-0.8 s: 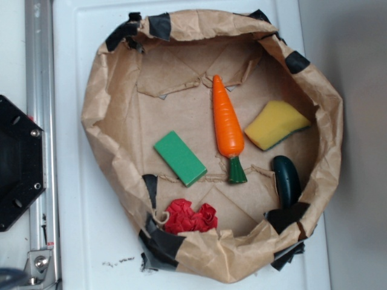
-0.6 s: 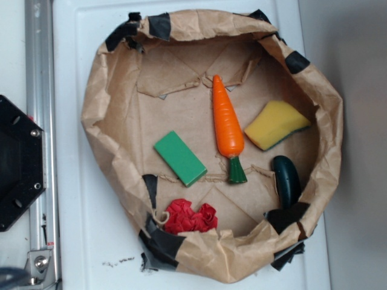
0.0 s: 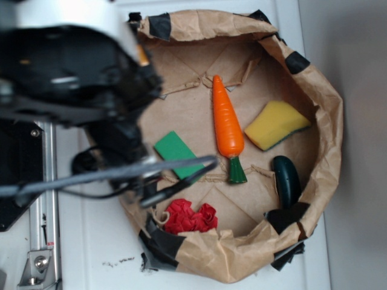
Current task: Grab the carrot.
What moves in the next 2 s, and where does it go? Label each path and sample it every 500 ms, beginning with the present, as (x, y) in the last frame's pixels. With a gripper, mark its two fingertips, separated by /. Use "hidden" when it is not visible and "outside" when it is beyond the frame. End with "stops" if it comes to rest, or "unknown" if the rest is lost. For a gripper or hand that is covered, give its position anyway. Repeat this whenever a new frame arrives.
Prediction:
orange toy carrot: (228, 127) (226, 129) (218, 135) (209, 141) (200, 147)
green rectangular block: (180, 158) (179, 157) (171, 152) (163, 147) (155, 143)
yellow sponge: (276, 124) (277, 124) (278, 120) (280, 117) (281, 113)
robot's right gripper: (71, 91)/(93, 167) (175, 89)/(213, 140) (212, 102)/(249, 143) (222, 108)/(257, 146) (199, 134)/(221, 167)

